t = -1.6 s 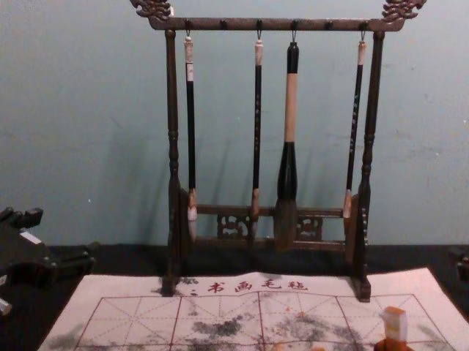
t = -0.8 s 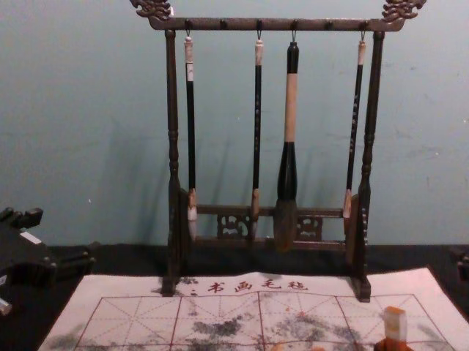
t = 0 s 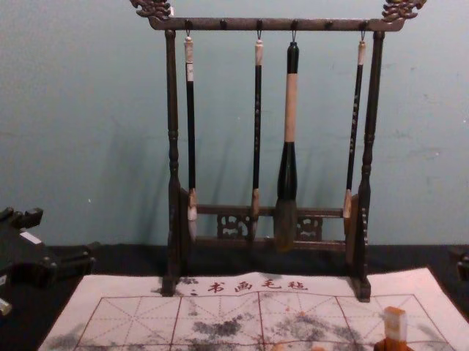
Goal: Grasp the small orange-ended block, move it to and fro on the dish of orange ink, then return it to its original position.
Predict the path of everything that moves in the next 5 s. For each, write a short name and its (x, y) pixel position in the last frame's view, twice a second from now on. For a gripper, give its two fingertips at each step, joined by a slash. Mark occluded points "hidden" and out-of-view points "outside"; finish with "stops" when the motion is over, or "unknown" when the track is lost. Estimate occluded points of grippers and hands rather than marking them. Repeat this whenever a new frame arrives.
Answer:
robot's right gripper: (455, 252)/outside (455, 252)/outside (455, 247)/outside (433, 256)/outside (395, 288)/(441, 262) (377, 320)/(421, 294) (369, 326)/(412, 300) (369, 325)/(413, 300) (377, 319)/(404, 304) (390, 314)/(398, 310) (392, 313)/(397, 310)

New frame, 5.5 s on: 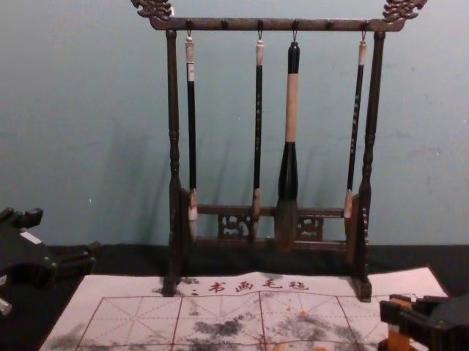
orange ink block: (399, 333) (396, 298) (359, 276) (331, 321) (316, 345) (309, 349) (305, 348) (311, 342) (327, 337) (342, 342) (339, 347)
robot's right gripper: (388, 307)/(393, 304) (386, 268)/(390, 265) (350, 246)/(355, 243) (321, 291)/(325, 286) (305, 324)/(308, 319) (296, 332)/(300, 326) (293, 330)/(297, 325) (300, 320)/(304, 316) (317, 311)/(321, 307) (334, 318)/(338, 313) (331, 329)/(334, 324)

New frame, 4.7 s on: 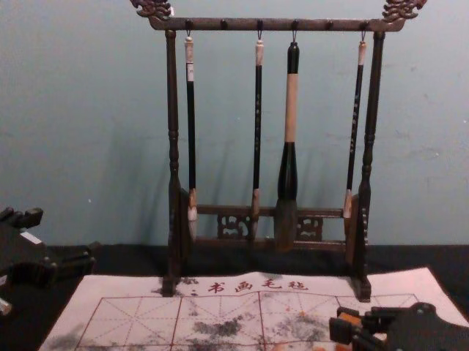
orange ink block: (347, 345) (334, 349) (332, 346) (330, 344) (331, 342) (344, 343) (335, 349) (327, 350) (329, 349) (333, 348) (337, 347)
robot's right gripper: (336, 324)/(340, 320) (323, 330)/(327, 325) (309, 335)/(312, 329) (309, 324)/(313, 319) (323, 316)/(327, 312) (339, 318)/(342, 313) (324, 333)/(328, 328) (313, 339)/(317, 333) (326, 316)/(329, 311) (341, 311)/(344, 307) (323, 331)/(326, 326)

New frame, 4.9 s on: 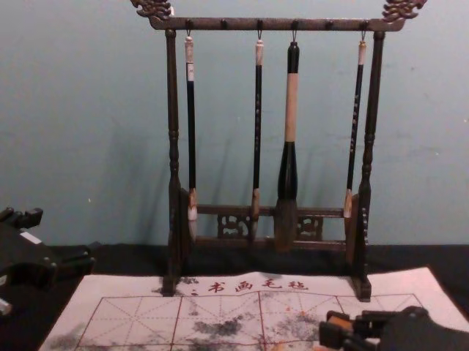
orange ink block: (337, 347) (336, 345) (334, 343) (337, 342) (345, 343) (358, 320) (391, 286) (413, 294) (407, 322) (403, 332) (399, 343)
robot's right gripper: (327, 327)/(331, 322) (308, 337)/(312, 332) (310, 318)/(314, 314) (327, 315)/(331, 311) (335, 325)/(339, 320) (343, 294)/(347, 290) (391, 245)/(396, 242) (406, 261)/(411, 258) (400, 293)/(405, 290) (394, 314)/(398, 310) (391, 323)/(395, 319)

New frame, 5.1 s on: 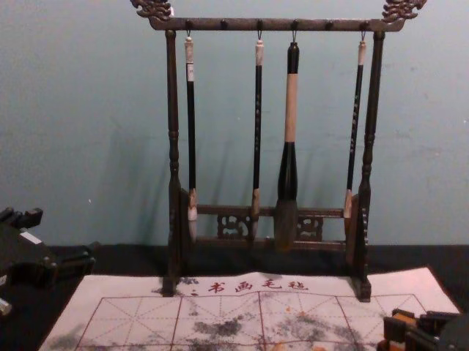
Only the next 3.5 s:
orange ink block: (399, 345) (399, 345) (408, 348) stops
robot's right gripper: (391, 323)/(395, 319) (389, 323)/(396, 317) (376, 328)/(402, 307) (371, 331)/(410, 299) (412, 258)/(462, 238) (454, 313)/outside (457, 323)/outside (457, 322)/outside

